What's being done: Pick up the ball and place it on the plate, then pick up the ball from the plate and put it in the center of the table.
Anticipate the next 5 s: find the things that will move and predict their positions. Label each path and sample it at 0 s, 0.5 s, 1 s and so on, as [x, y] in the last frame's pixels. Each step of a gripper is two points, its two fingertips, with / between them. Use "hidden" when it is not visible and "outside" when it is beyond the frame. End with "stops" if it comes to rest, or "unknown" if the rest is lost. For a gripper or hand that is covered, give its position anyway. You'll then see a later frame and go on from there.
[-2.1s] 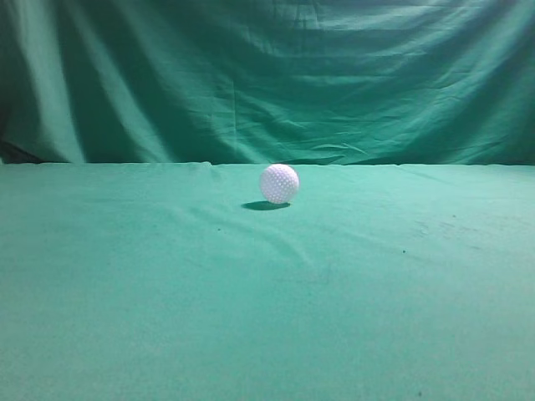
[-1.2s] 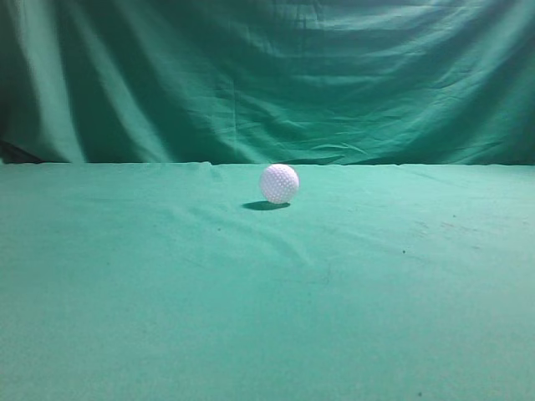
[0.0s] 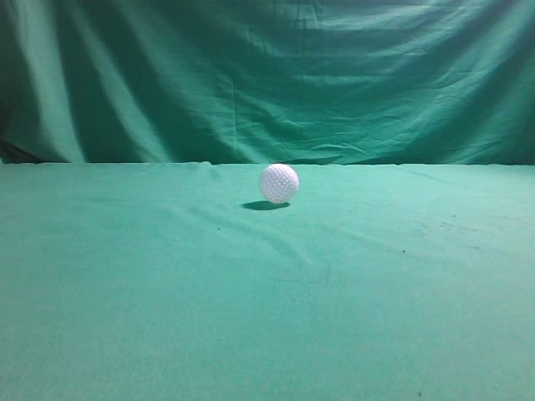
white dimpled ball: [278, 183] [278, 183] [278, 183] [278, 183] [278, 183] [278, 183] [278, 183] [274, 181] [283, 152] [251, 48] hidden
left gripper: outside outside outside [183, 46]/[198, 34] [240, 115]/[263, 105] [266, 149]/[315, 142] [252, 186]/[298, 192] [268, 190]/[290, 191] [276, 163]/[299, 159] [242, 59]/[269, 49] outside

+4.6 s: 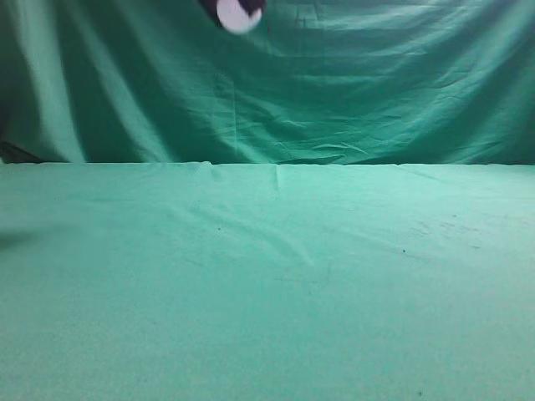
white dimpled ball: [239, 13] hidden hidden hidden hidden hidden hidden hidden hidden [164, 236] [364, 256]

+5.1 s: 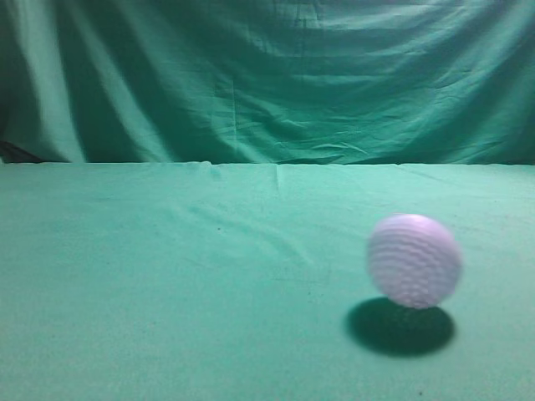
white dimpled ball: [414, 261] hidden hidden hidden [511, 228] [495, 224] [481, 198] [390, 118] [285, 84] [233, 165] [221, 185]
right gripper: outside outside [533, 276]/[533, 255] [530, 282]/[533, 263] [495, 252]/[533, 238] [471, 249]/[533, 230] [459, 226]/[516, 216] [371, 139]/[420, 138] [269, 101]/[312, 103] [218, 184]/[259, 181] [205, 205]/[248, 200]

